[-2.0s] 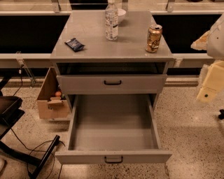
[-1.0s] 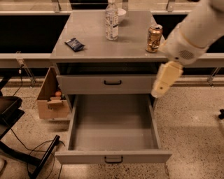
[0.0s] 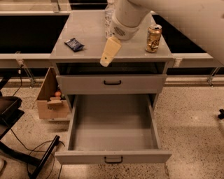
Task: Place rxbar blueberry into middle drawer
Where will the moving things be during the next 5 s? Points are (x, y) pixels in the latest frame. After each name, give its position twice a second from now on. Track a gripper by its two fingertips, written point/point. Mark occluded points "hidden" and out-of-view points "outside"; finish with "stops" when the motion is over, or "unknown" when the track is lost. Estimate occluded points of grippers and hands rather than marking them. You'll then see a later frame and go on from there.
robot gripper with yellow fingers: (103, 65)/(115, 33) (101, 64)/(114, 34) (96, 60)/(111, 32) (89, 55)/(107, 31) (83, 47)/(102, 26) (76, 40)/(97, 21) (67, 37)/(91, 19) (63, 42)/(89, 25) (62, 48)/(89, 31) (62, 52)/(88, 35) (63, 53)/(85, 38)

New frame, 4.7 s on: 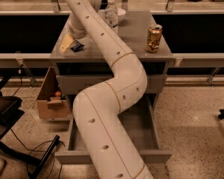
dark blue rxbar blueberry bar: (75, 45) (75, 45) (74, 45) (73, 46) (75, 44) (79, 41) (93, 38) (112, 32) (127, 31) (134, 47) (130, 87)
robot gripper with yellow fingers: (61, 53)/(87, 36) (64, 53)/(84, 39) (68, 52)/(80, 42) (71, 50)/(77, 45) (72, 49)/(79, 43) (76, 45)/(82, 39) (90, 41)/(96, 35) (108, 34)/(115, 30) (122, 33)/(130, 28) (129, 50)/(136, 44) (126, 91)/(132, 85)

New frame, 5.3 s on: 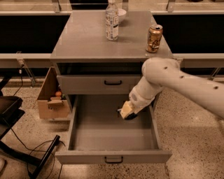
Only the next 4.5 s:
dark blue rxbar blueberry bar: (128, 114) (122, 124) (119, 123) (119, 119) (119, 119) (118, 129) (124, 141) stops
robot gripper with yellow fingers: (124, 118)/(129, 113) (118, 127)/(124, 122) (115, 126)/(121, 121) (114, 123)/(120, 118) (114, 122)/(120, 117) (111, 122)/(124, 118) (105, 122)/(129, 115) (107, 122)/(131, 114) (115, 124)/(137, 114) (124, 130)/(144, 114)

